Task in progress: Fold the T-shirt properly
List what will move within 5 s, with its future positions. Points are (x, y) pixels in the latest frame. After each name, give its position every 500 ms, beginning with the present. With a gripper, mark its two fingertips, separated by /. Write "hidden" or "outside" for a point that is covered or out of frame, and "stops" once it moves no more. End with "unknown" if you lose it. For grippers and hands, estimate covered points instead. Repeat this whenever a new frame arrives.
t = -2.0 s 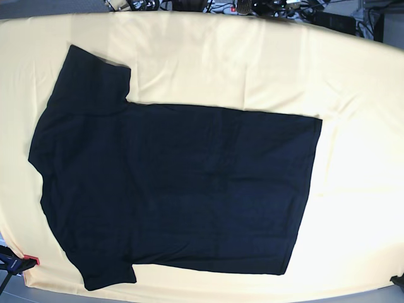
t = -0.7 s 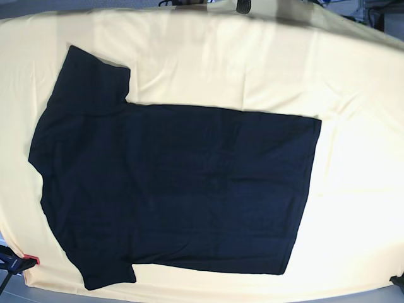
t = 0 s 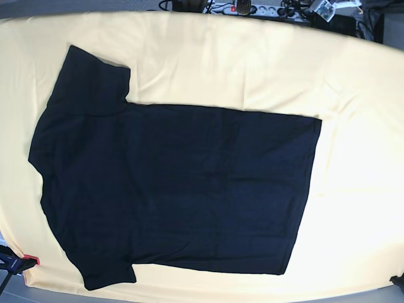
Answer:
black T-shirt: (164, 180) (164, 180) (164, 180) (164, 180) (164, 180) (164, 180) (164, 176) (163, 149) (162, 122) (163, 135) (163, 152)
robot's left gripper: (301, 1)/(301, 1) (320, 61)/(319, 60) (313, 98)/(311, 93) (304, 132)/(300, 111) (282, 134)/(282, 132) (282, 134)/(282, 133) (282, 126)/(282, 125) (291, 95)/(291, 93) (294, 48)/(294, 47) (283, 108)/(283, 107) (278, 141)/(277, 140)
robot's right gripper: outside (88, 45)/(87, 46) (115, 76)/(114, 76) (117, 75)/(116, 75) (120, 63)/(113, 70) (107, 56)/(90, 75) (86, 72)/(85, 74) (79, 41)/(77, 42) (74, 6)/(73, 7) (76, 81)/(74, 82) (78, 124)/(76, 126)

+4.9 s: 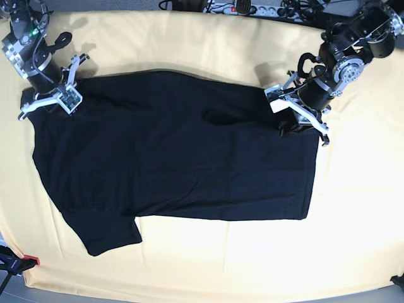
black T-shirt: (163, 150) (163, 157) (163, 157) (163, 157) (163, 157) (162, 147) (162, 116) (164, 100) (165, 96) stops
robot's left gripper: (276, 139)/(275, 138) (284, 150)/(281, 146) (285, 121)/(281, 95) (295, 125)/(291, 100) (293, 117)/(293, 116) (295, 113)/(295, 112) (304, 68)/(304, 66) (305, 47)/(305, 45) (311, 54)/(316, 30) (319, 115)/(313, 90) (361, 175)/(340, 169)
robot's right gripper: (81, 116)/(79, 117) (77, 137)/(70, 143) (92, 102)/(72, 128) (84, 84)/(65, 109) (70, 94)/(65, 100) (57, 84)/(56, 86) (56, 46)/(55, 48) (58, 24)/(57, 26) (66, 20)/(49, 47) (39, 77)/(14, 97) (21, 110)/outside

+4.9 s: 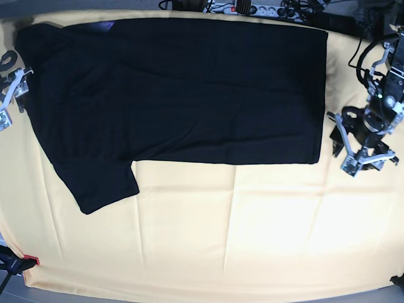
black T-shirt: (165, 96) (165, 96) (166, 97) (171, 104) (172, 105) (173, 113) (175, 121) (173, 116) (172, 110) (169, 104) (169, 104)
robot's left gripper: (354, 174)/(333, 162) (336, 165)/(322, 166) (291, 159)/(284, 157) (301, 176)/(301, 176) (301, 174)/(300, 174) (307, 177)/(306, 177) (299, 210)/(299, 210) (289, 185)/(289, 185) (304, 163)/(304, 162) (305, 146)/(305, 146) (300, 127)/(289, 115)
robot's right gripper: (25, 109)/outside (19, 116)/outside (23, 122)/outside (36, 164)/(16, 163) (54, 175)/(45, 166) (79, 169)/(76, 168) (65, 199)/(64, 199) (66, 175)/(64, 176) (54, 156)/(53, 157) (53, 145)/(51, 146) (59, 149)/(39, 160)

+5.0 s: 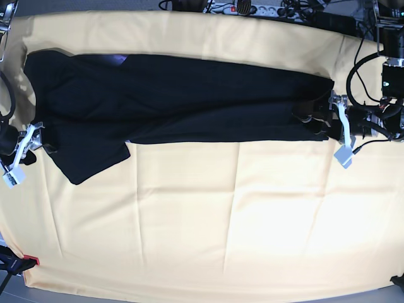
black T-shirt: (169, 104) (169, 104) (169, 104) (168, 104) (172, 100) stops
robot's left gripper: (300, 127)/(289, 115) (300, 127)/(289, 115) (300, 127)/(289, 115) (300, 127)/(289, 115) (300, 127)/(289, 115) (300, 127)/(290, 115) (314, 130)/(303, 117) (329, 131)/(318, 118) (364, 159)/(351, 150) (339, 122)/(325, 119) (300, 114)/(289, 112)
robot's right gripper: (59, 149)/(39, 160) (71, 162)/(49, 167) (82, 172)/(65, 171) (78, 176)/(77, 176) (94, 139)/(93, 140) (86, 96)/(85, 97) (68, 80)/(67, 81) (79, 83)/(68, 100) (80, 111)/(80, 111) (80, 97)/(79, 97) (82, 98)/(81, 98)

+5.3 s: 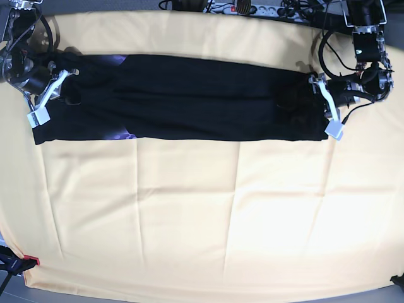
black T-shirt: (175, 99) (205, 102) (211, 103) (197, 102) (180, 100) (173, 99) (173, 99) (171, 98) (158, 102) (138, 110) (149, 110)
robot's left gripper: (279, 106)/(275, 104) (317, 116)/(316, 116) (326, 125)/(325, 124) (249, 108)/(248, 107) (233, 117)/(224, 97) (256, 124)/(256, 123) (256, 125)/(256, 124) (254, 125)/(254, 125) (280, 140)/(280, 140) (287, 138)/(286, 138) (287, 138)/(286, 138)
robot's right gripper: (83, 98)/(82, 99) (87, 129)/(77, 136) (92, 124)/(82, 130) (100, 122)/(90, 128) (99, 122)/(89, 128) (81, 104)/(65, 112) (103, 104)/(90, 106) (99, 108)/(97, 108) (66, 117)/(64, 118) (69, 138)/(66, 139) (154, 127)/(151, 129)

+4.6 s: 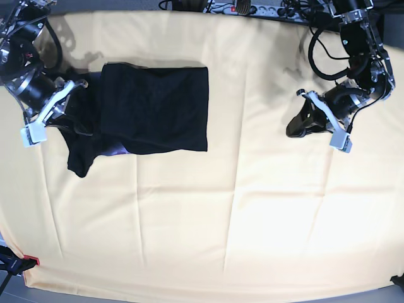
black T-shirt: (134, 112) (152, 110) (163, 108) (162, 106) (162, 106) (161, 107) (166, 117) stops
robot's left gripper: (287, 138)/(287, 138) (286, 139)/(285, 138) (281, 136)/(281, 136) (247, 104)/(247, 104) (187, 56)/(187, 56) (189, 77)/(189, 76) (200, 135)/(200, 135) (209, 173)/(209, 173) (225, 174)/(225, 174) (283, 117)/(283, 116) outside
robot's right gripper: (89, 134)/(87, 135) (167, 127)/(164, 129) (231, 128)/(210, 153) (183, 173)/(182, 174) (148, 183)/(147, 184) (151, 150)/(150, 151) (150, 123)/(150, 123) (119, 114)/(119, 115) (107, 106)/(106, 106) (99, 68)/(99, 69) outside

